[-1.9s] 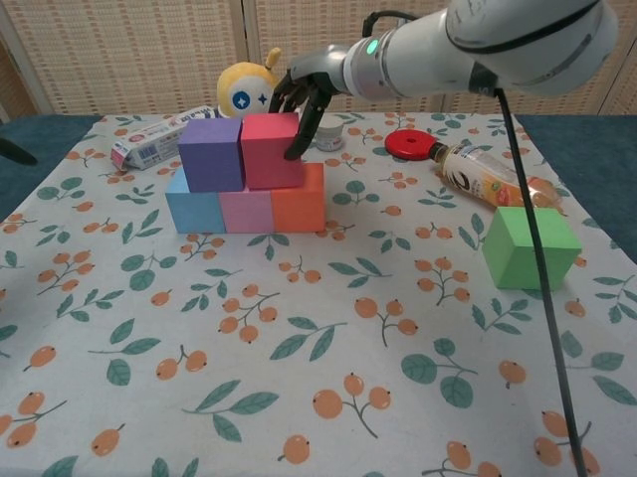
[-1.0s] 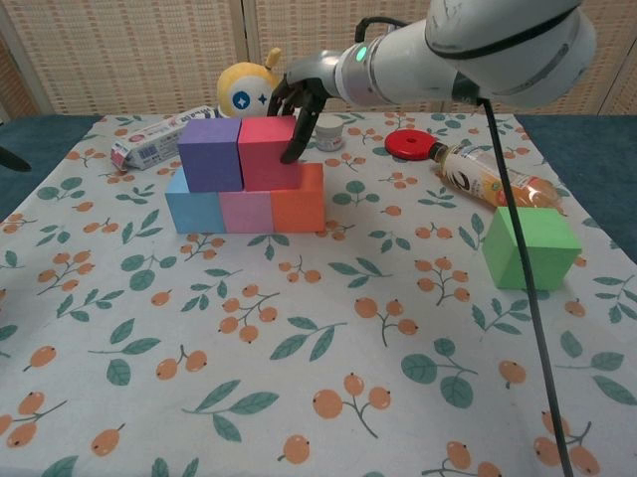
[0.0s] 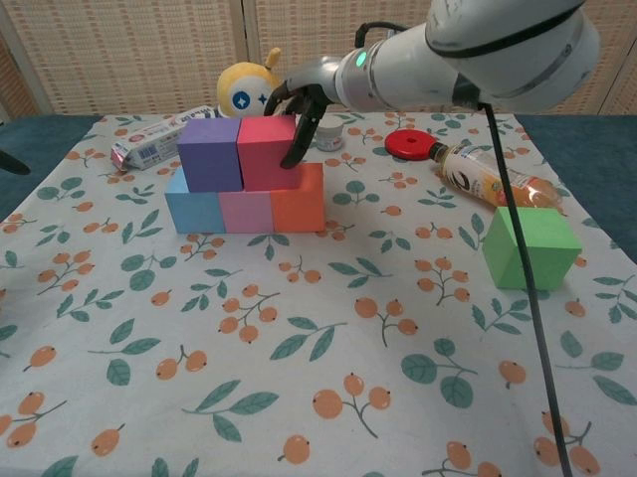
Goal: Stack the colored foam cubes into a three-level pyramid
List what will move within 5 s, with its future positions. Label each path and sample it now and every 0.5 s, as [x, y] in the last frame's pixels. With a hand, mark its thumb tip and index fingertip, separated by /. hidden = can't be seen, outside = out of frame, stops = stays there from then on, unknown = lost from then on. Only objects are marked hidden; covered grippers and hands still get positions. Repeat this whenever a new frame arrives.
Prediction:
green foam cube: [530, 248] [530, 248] [530, 248] [530, 248] [527, 241] [507, 203] [379, 99] [264, 71] [232, 87] [229, 96] [227, 101]
left robot hand: [0, 243]/[27, 171] [0, 236]/[24, 161] [0, 227]/[30, 149] [2, 222]/[45, 148] [3, 227]/[47, 154] [15, 231]/[60, 157] [36, 233]/[82, 160] [30, 233]/[75, 159] [25, 232]/[68, 159] [24, 234]/[67, 161] [23, 239]/[66, 167]
right robot hand: [284, 165]/[266, 114] [312, 142]/[292, 80] [504, 139]/[471, 58] [570, 221]/[523, 135] [561, 257]/[512, 175] [534, 222]/[499, 159] [407, 115]/[374, 53] [285, 82]/[261, 32] [251, 95]/[228, 49] [246, 102]/[224, 58] [244, 107]/[223, 63]

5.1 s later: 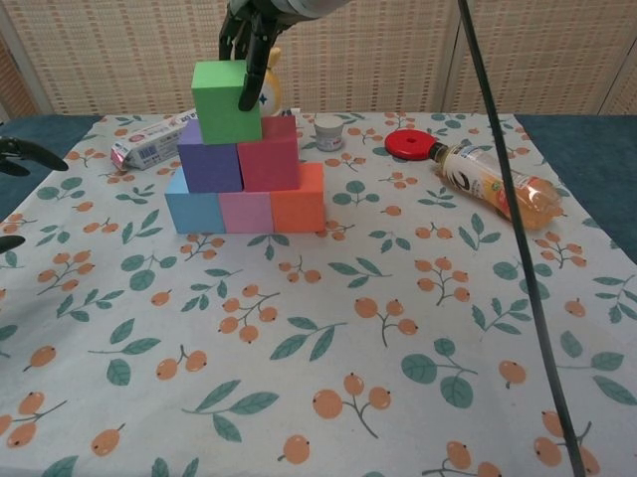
left robot hand: [23, 240]/[66, 168] [24, 241]/[67, 169] [24, 241]/[66, 169] [22, 243]/[66, 172] [21, 247]/[64, 176] [27, 242]/[70, 172] [76, 226]/[120, 158] [107, 239]/[153, 164] [123, 236]/[167, 165] [131, 235]/[175, 165] [135, 239]/[180, 170]
right robot hand: [244, 107]/[223, 64] [243, 105]/[222, 64] [244, 100]/[224, 59] [243, 103]/[225, 62] [237, 105]/[221, 63] [241, 100]/[219, 41] [344, 96]/[324, 34] [345, 131]/[338, 68] [321, 144]/[323, 81] [304, 157]/[307, 94] [299, 162]/[302, 99]

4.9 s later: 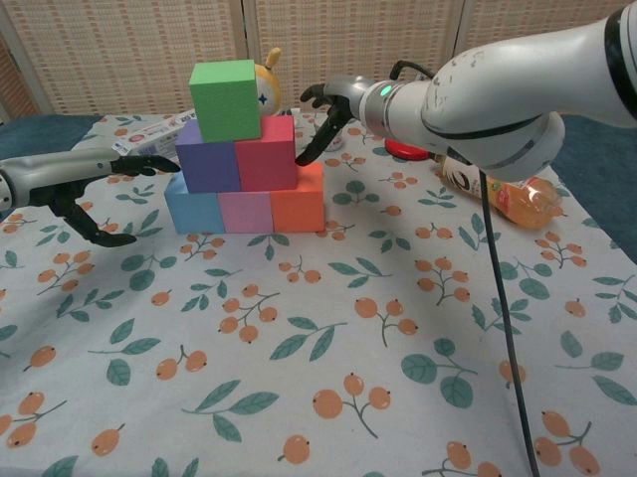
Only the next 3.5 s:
left robot hand: [134, 238]/[179, 169] [137, 241]/[182, 173] [112, 243]/[154, 173] [101, 269]/[143, 202] [125, 267]/[164, 200] [114, 253]/[151, 186] [87, 236]/[125, 166] outside
right robot hand: [300, 162]/[302, 98] [299, 163]/[302, 99] [325, 157]/[322, 92] [346, 180]/[340, 115] [331, 189]/[325, 125] [333, 183]/[325, 118] [418, 149]/[408, 70] [533, 115]/[518, 21]

